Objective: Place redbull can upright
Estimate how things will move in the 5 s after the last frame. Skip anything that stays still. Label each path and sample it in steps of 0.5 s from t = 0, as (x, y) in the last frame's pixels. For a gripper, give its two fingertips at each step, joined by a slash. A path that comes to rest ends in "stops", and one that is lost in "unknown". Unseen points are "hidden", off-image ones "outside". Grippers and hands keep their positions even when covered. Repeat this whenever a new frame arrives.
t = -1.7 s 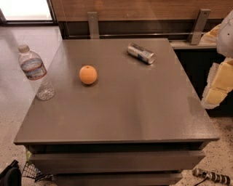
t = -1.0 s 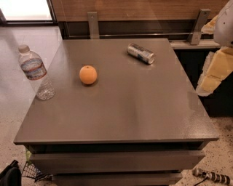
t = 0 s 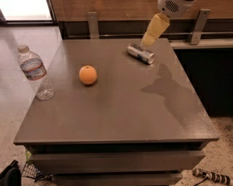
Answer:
robot gripper with yellow fingers: (143, 46)/(165, 12) (138, 39)/(161, 8) (133, 38)/(156, 8) (130, 40)/(153, 11) (129, 41)/(155, 15) (128, 47)/(151, 22) (127, 53)/(148, 29) (126, 56)/(146, 33) (127, 55)/(151, 33) (128, 56)/(158, 36) (123, 58)/(154, 39)

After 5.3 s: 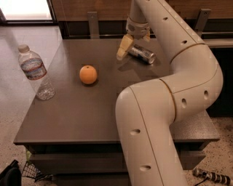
silver and blue Red Bull can: (141, 54) (141, 54) (141, 54) (141, 54) (141, 54) (139, 54) (133, 56) (135, 54) (136, 52) (148, 46) (156, 41)
robot gripper with yellow fingers: (119, 59)/(148, 40) (121, 61)/(147, 42) (122, 63)/(146, 44) (123, 64)/(145, 45) (124, 65)/(147, 46) (125, 66)/(146, 50) (127, 64)/(141, 53) (130, 61)/(141, 52) (133, 58)/(141, 51) (144, 53)/(152, 45) (151, 48)/(160, 40)

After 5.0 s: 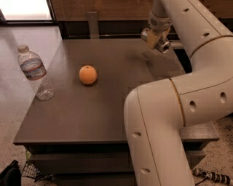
silver and blue Red Bull can: (156, 41) (162, 37) (167, 37) (165, 36) (155, 30) (148, 26) (149, 24) (145, 33) (142, 37) (140, 41) (140, 44)
robot gripper with yellow fingers: (151, 48)/(160, 40) (157, 45)/(166, 37) (161, 45)/(167, 36) (158, 43)/(164, 33) (149, 38)/(154, 27) (144, 34)/(148, 22) (144, 33)/(149, 21) (140, 42)/(145, 30) (138, 45)/(143, 34) (136, 49)/(141, 38) (135, 52)/(140, 41)

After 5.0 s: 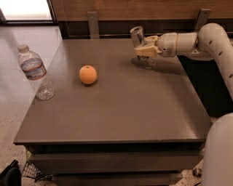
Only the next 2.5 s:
silver and blue Red Bull can: (140, 44) (141, 47) (143, 49) (145, 51) stops
robot gripper with yellow fingers: (135, 52)/(140, 41) (136, 53)/(141, 43) (137, 55)/(143, 46) (138, 57)/(146, 48) (139, 58)/(146, 49) (137, 61)/(146, 49)

